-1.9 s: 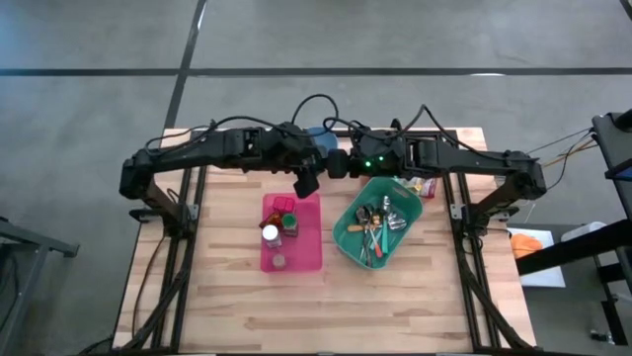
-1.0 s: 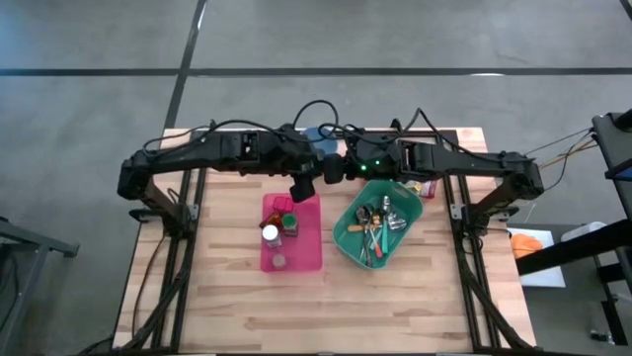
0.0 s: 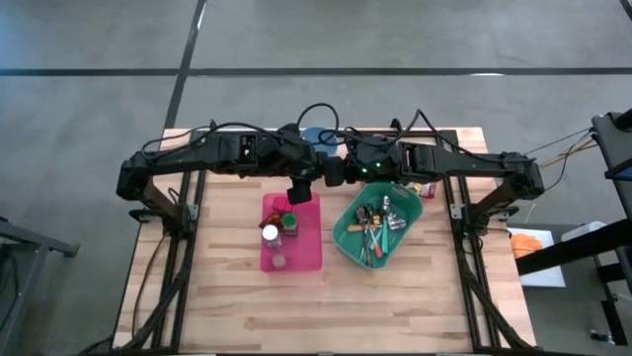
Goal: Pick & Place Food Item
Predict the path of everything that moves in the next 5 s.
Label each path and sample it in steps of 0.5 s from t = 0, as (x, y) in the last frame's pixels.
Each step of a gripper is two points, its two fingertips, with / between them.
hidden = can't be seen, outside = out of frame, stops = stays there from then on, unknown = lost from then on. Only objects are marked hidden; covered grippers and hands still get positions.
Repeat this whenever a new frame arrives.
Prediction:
dark green tin: hidden hidden (305, 199) (302, 188) (300, 178) (302, 153) (307, 141) (308, 153) (306, 173) (299, 191) (301, 196)
robot's left gripper: (316, 159)/(319, 177) (311, 160)/(313, 189) (310, 190)/(305, 210) (310, 204)/(307, 213) (308, 194)/(305, 204) (319, 154)/(317, 166) (330, 152)/(328, 163) (330, 150)/(328, 168) (301, 148)/(295, 181) (301, 164)/(297, 193) (298, 181)/(292, 203)
robot's right gripper: (317, 167)/(323, 166) (316, 177)/(321, 175) (319, 198)/(320, 193) (320, 203)/(320, 197) (320, 195)/(320, 182) (316, 163)/(320, 140) (305, 153)/(311, 132) (307, 154)/(309, 145) (318, 172)/(319, 164) (305, 199)/(305, 192) (301, 205)/(302, 197)

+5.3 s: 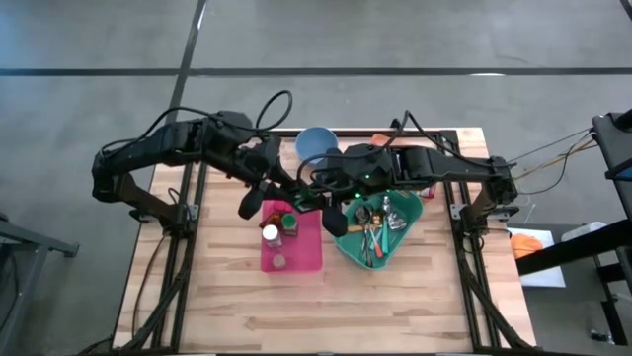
dark green tin: (302, 199) (298, 209) (294, 220) (291, 226) hidden hidden hidden hidden (290, 243) stops
robot's left gripper: (298, 186)/(295, 197) (293, 190)/(291, 198) (286, 204)/(285, 212) (289, 228)/(288, 236) (296, 245)/(294, 253) (294, 241)/(292, 249) (292, 240)/(291, 247) (292, 237)/(290, 251) (293, 234)/(289, 256) (269, 181)/(267, 209) (231, 153)/(237, 175)
robot's right gripper: (301, 206)/(302, 198) (303, 216)/(304, 198) (330, 214)/(336, 193) (346, 198)/(358, 180) (345, 200)/(358, 182) (347, 206)/(359, 188) (348, 208)/(360, 188) (350, 208)/(362, 189) (349, 207)/(360, 188) (370, 190)/(378, 168) (419, 150)/(429, 132)

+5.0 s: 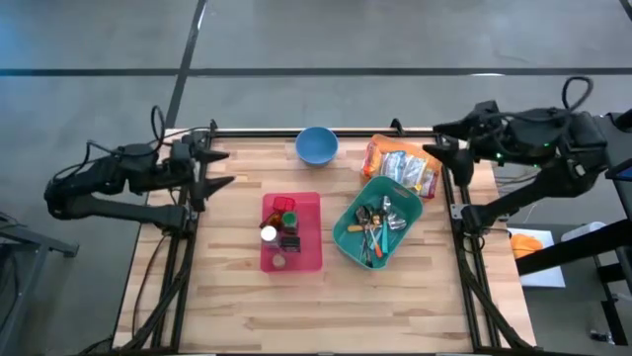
robot's left gripper: (231, 153)/(237, 175) (226, 171)/(228, 190) (228, 185)/(229, 203) (244, 198)/(241, 216) (249, 204)/(245, 224) (251, 209)/(246, 230) stops
robot's right gripper: (419, 150)/(429, 132) (442, 167)/(442, 151) (444, 193)/(438, 177) (436, 208)/(427, 190) (425, 223)/(412, 205) (416, 243)/(404, 224) stops

